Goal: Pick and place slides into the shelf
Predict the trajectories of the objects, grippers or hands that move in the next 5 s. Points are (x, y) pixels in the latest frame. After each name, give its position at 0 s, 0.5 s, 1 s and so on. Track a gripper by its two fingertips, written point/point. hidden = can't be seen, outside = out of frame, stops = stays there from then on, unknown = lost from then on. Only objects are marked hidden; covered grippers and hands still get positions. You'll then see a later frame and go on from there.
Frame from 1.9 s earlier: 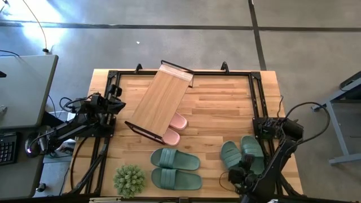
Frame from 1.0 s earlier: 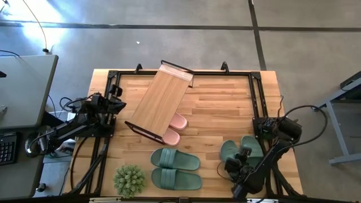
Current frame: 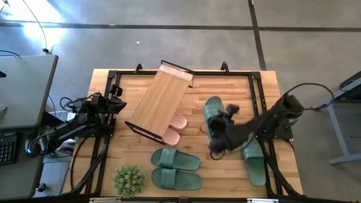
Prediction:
green slide sandal: (216, 122) (208, 108) (203, 112) (197, 110) (192, 109) (186, 108) (183, 107) (182, 108) stops
robot's left gripper: (126, 104)/(126, 104) (126, 104)/(126, 104) (126, 100)/(126, 100) (127, 99)/(127, 99) (128, 96)/(128, 96) stops
robot's right gripper: (219, 111)/(219, 111) (204, 99)/(204, 99) (198, 103)/(198, 103) (193, 101)/(193, 101) (187, 101)/(187, 101) (179, 102)/(179, 102) (175, 102)/(175, 102) (175, 103)/(175, 103) (175, 108)/(173, 104) (176, 107)/(175, 103) (178, 108)/(177, 103)

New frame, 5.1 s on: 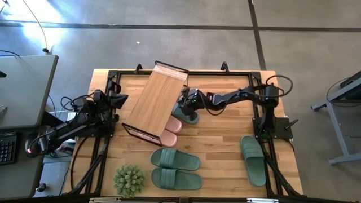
green slide sandal: (181, 111) (181, 110) (180, 110) (180, 110) (179, 109) (173, 104) (170, 104) stops
robot's right gripper: (179, 107)/(177, 102) (191, 99)/(190, 95) (209, 109)/(209, 109) (202, 121)/(202, 121) (196, 121)/(196, 121) (192, 113)/(192, 113) (187, 115)/(187, 115) (190, 106)/(190, 106) (186, 99)/(186, 99) (182, 103)/(182, 103) (181, 104)/(181, 104)

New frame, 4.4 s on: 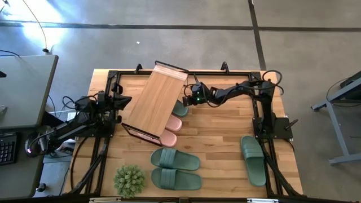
green slide sandal: (253, 160) (253, 160) (253, 160) (253, 160) (253, 160) (253, 160) (253, 160) (253, 160) (252, 160) (252, 160) (241, 155)
robot's right gripper: (183, 101)/(183, 101) (181, 105)/(181, 105) (186, 102)/(186, 102) (197, 104)/(197, 104) (221, 133)/(221, 133) (248, 146)/(248, 146) (253, 157)/(253, 157) (256, 165)/(258, 160) (254, 163)/(257, 157) (251, 157)/(255, 151) (248, 150)/(248, 150)

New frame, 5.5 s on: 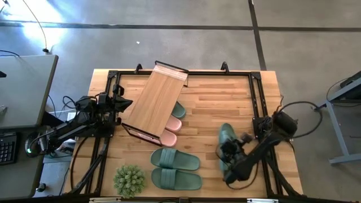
green slide sandal: (228, 149) (215, 120) (213, 108) (206, 104) (196, 101) (192, 100) (190, 100) stops
robot's right gripper: (231, 137)/(231, 137) (215, 107)/(215, 107) (210, 94)/(210, 94) (200, 96)/(200, 96) (188, 93)/(188, 93) (182, 92)/(182, 92) (179, 95)/(179, 95) (177, 97)/(177, 95) (179, 97)/(178, 93) (182, 98)/(181, 94) (187, 98)/(186, 93)

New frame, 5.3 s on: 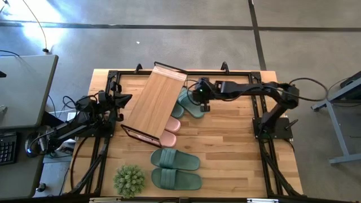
green slide sandal: (188, 101) (188, 101) (188, 101) (188, 101) (187, 97) (183, 94) (178, 91) stops
robot's right gripper: (196, 98)/(196, 94) (205, 113)/(205, 113) (206, 122)/(206, 122) (198, 120)/(198, 120) (200, 111)/(200, 111) (197, 106)/(197, 106) (190, 103)/(190, 103) (188, 99)/(188, 99) (197, 99)/(197, 99) (200, 99)/(200, 99) (197, 98)/(197, 98)

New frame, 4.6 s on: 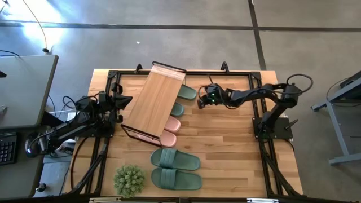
robot's right gripper: (200, 98)/(200, 98) (195, 98)/(195, 98) (190, 95)/(190, 95) (189, 94)/(189, 94) (190, 96)/(190, 96) (187, 107)/(187, 107) (185, 119)/(185, 119) (181, 116)/(181, 116) (183, 109)/(183, 109) (184, 109)/(184, 109) (186, 120)/(186, 120)

